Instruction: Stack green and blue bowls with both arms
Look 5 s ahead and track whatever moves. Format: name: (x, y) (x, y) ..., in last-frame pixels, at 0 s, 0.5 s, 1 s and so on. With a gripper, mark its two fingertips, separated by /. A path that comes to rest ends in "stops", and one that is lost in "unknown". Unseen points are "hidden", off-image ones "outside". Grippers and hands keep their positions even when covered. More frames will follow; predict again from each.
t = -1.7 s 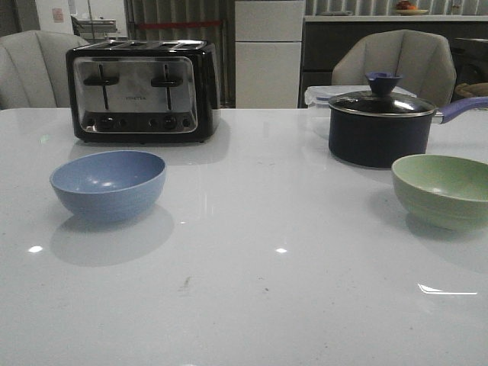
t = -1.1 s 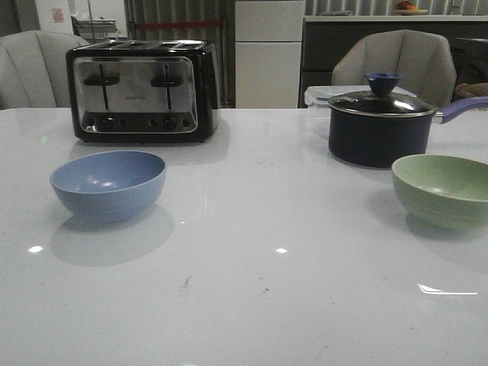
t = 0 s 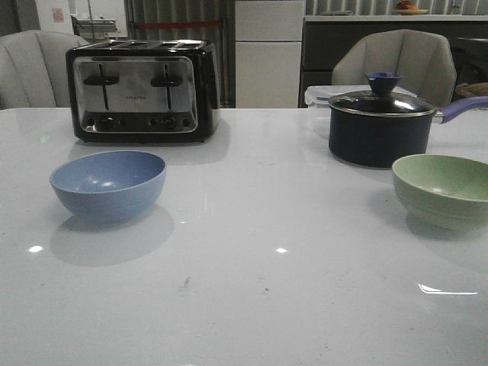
green bowl: (448, 192) (448, 192) (448, 192) (448, 192) (424, 192) (356, 192) (289, 192) (240, 239) (238, 243) stops
robot's right gripper: outside outside outside outside outside (479, 159)/outside (328, 182)/(342, 181) (276, 235)/(297, 232) (279, 152)/(314, 149) (437, 96)/(476, 86) outside

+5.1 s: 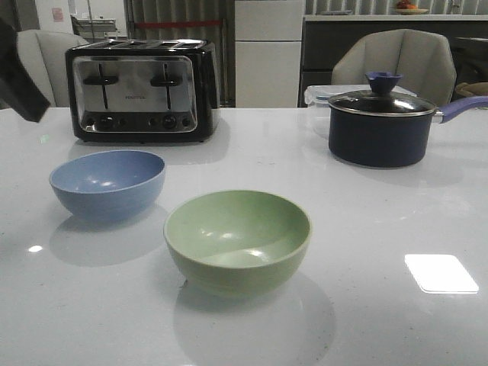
blue bowl: (108, 187) (108, 187) (108, 187) (105, 181) (129, 104) (170, 128) (215, 184) (240, 219) stops
robot's left gripper: outside/(26, 124) (28, 151)/(77, 163) (50, 191)/(87, 194) (69, 188)/(79, 188) (77, 78)/(87, 79) (178, 134)/(188, 136) (196, 190)/(205, 192) (193, 204)/(219, 211) (169, 112)/(203, 118) outside/(24, 77) outside

